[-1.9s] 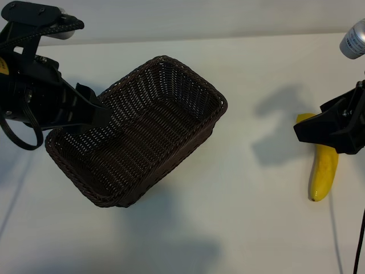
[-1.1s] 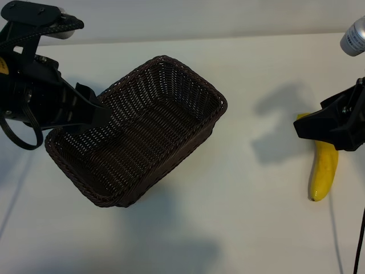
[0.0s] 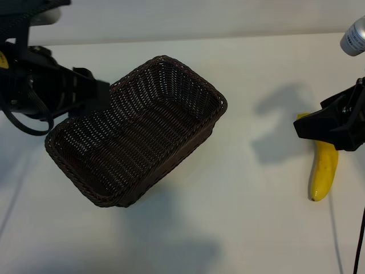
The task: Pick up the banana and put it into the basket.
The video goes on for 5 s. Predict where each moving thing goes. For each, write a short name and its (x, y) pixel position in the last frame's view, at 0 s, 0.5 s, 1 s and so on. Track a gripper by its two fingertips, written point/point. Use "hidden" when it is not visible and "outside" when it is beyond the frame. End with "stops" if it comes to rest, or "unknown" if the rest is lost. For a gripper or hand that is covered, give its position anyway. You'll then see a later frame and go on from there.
dark brown wicker basket: (137, 131) (137, 131) (137, 131) (137, 131) (137, 131) (140, 130) (145, 129) (159, 131) (164, 129) (173, 121) (182, 113)
robot's left gripper: (79, 101)/(107, 102) (18, 137)/(51, 124) (25, 159)/(54, 144) (40, 179)/(64, 161) (52, 173)/(75, 157) (72, 171)/(94, 156) (80, 175)/(99, 161) (92, 165)/(97, 160) (94, 161)/(100, 158) (100, 156)/(107, 153) (101, 123)/(107, 121)
robot's right gripper: (301, 128)/(323, 111) (301, 130)/(323, 114) (301, 130)/(323, 114) (301, 131)/(323, 115) (301, 133)/(323, 116) (301, 135)/(323, 119) stops

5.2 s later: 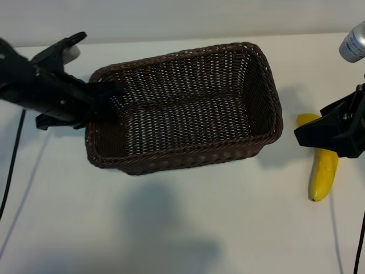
dark brown wicker basket: (186, 109) (195, 118) (199, 121) (198, 117) (197, 121) (198, 117) (200, 118) stops
robot's left gripper: (109, 120)/(115, 118) (135, 120)/(141, 119) (129, 118)/(135, 117) (129, 114)/(135, 113) (131, 119)/(137, 118) (131, 115)/(138, 114) (124, 118)/(149, 112) (116, 107)/(142, 101) (93, 91)/(121, 88) (103, 82)/(132, 79) (99, 78)/(128, 76)

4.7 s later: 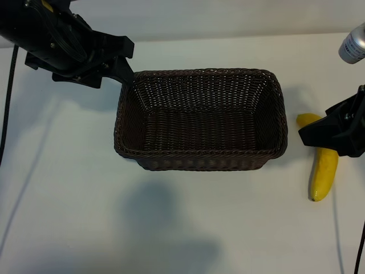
robot's left gripper: (102, 81)/(131, 79) (99, 78)/(128, 76) (104, 73)/(133, 71) (106, 68)/(135, 66) (107, 66)/(135, 64) (107, 65)/(135, 63) (107, 65)/(135, 63) (107, 62)/(135, 60) (107, 58)/(136, 56) stops
robot's right gripper: (306, 136)/(328, 120) (306, 136)/(328, 119) (325, 123)/(352, 108) (316, 134)/(341, 123) (316, 132)/(341, 122) (310, 135)/(335, 125) (315, 136)/(340, 127) (325, 139)/(350, 129) (320, 144)/(345, 135) (316, 154)/(340, 145) (317, 155)/(334, 149)

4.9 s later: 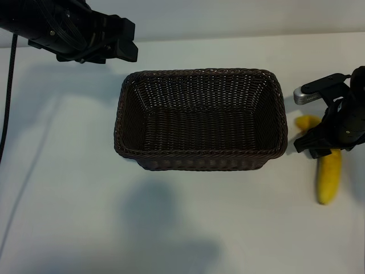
yellow banana: (326, 158) (332, 135) (339, 113) (339, 97) (306, 106) (270, 111) (243, 113) (221, 113) (210, 116) (210, 124) (210, 130)
robot's right gripper: (315, 155)/(336, 148) (319, 148)/(336, 143) (327, 107)/(346, 101) (325, 92)/(344, 86) (288, 105)/(305, 96) (246, 116)/(258, 102) (224, 117)/(229, 98) (199, 117)/(202, 98) (195, 123)/(197, 105) (197, 130)/(199, 112) (198, 139)/(200, 123)

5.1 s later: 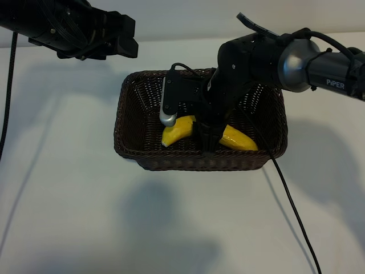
robot's right gripper: (198, 140)/(200, 123) (197, 137)/(201, 116) (201, 139)/(209, 112) (201, 114)/(213, 87) (220, 88)/(236, 63) (236, 69)/(258, 48) (226, 45)/(251, 26) (227, 41)/(253, 24) (228, 41)/(255, 24) (233, 39)/(259, 22) (230, 47)/(256, 30)

